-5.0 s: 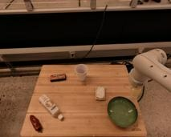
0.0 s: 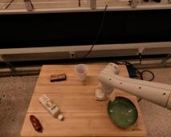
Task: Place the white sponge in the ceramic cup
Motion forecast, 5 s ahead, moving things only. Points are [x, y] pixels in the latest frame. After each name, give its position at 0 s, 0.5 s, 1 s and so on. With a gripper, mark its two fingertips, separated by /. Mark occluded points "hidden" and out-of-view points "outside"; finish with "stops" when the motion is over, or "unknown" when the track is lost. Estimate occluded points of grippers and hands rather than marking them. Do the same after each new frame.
white sponge: [100, 94] [100, 94] [100, 94] [100, 94] [100, 94] [100, 94] [100, 94] [100, 93] [101, 92] [101, 88] [102, 83]
robot's right gripper: [111, 101]/[97, 90] [110, 102]/[96, 91] [111, 100]/[96, 90] [109, 97]/[94, 88] [108, 98]/[92, 90] [107, 98]/[92, 91] [103, 97]/[95, 94] [100, 96]/[99, 96] [101, 95]/[100, 94] [101, 92]/[100, 91] [102, 88]/[101, 87]

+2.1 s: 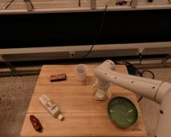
white sponge: [100, 94] [100, 94] [100, 94] [100, 93] [101, 92] [101, 87] [101, 82] [99, 78] [96, 75] [93, 73] [92, 71]
robot's right gripper: [108, 98]/[92, 90] [106, 98]/[92, 92] [102, 97]/[96, 94] [100, 96]/[99, 96] [101, 94]/[100, 93] [101, 90]/[101, 90] [102, 87]/[101, 86] [100, 83]/[99, 82] [97, 79]/[96, 79] [94, 76]/[93, 76] [91, 74]/[90, 74]

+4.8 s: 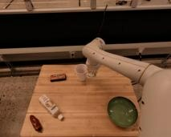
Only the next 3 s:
white sponge: [92, 71] [91, 71] [89, 70] [88, 70] [87, 69] stops
robot's right gripper: [93, 75]/[92, 75] [91, 73]/[90, 73] [90, 73]/[88, 73] [90, 73]/[85, 72] [89, 72]/[84, 71] [91, 71]/[81, 70] [94, 71]/[77, 69]

